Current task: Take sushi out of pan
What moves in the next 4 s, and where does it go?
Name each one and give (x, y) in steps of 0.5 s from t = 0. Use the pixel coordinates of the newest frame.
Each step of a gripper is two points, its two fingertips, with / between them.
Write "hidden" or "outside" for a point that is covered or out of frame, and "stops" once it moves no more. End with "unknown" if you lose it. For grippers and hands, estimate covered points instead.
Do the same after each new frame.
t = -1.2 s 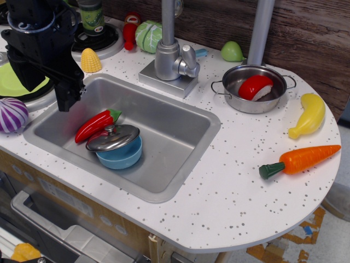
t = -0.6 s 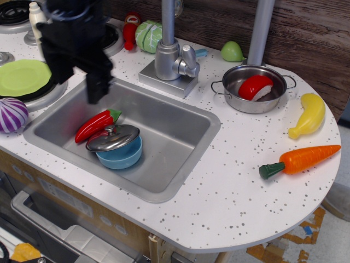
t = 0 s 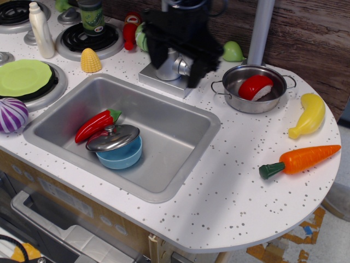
red and white sushi: (255, 88) (255, 88) (255, 88) (254, 88) (249, 88) (245, 87) (241, 79) (228, 77) (212, 102)
black robot gripper: (157, 68)/(192, 87) (215, 58)/(247, 76) (232, 66)/(261, 81) (234, 80)/(261, 94) (233, 88)/(256, 99) (233, 90)/(253, 100) (229, 82)/(250, 94) (216, 80)/(239, 92) (196, 107)/(223, 118)

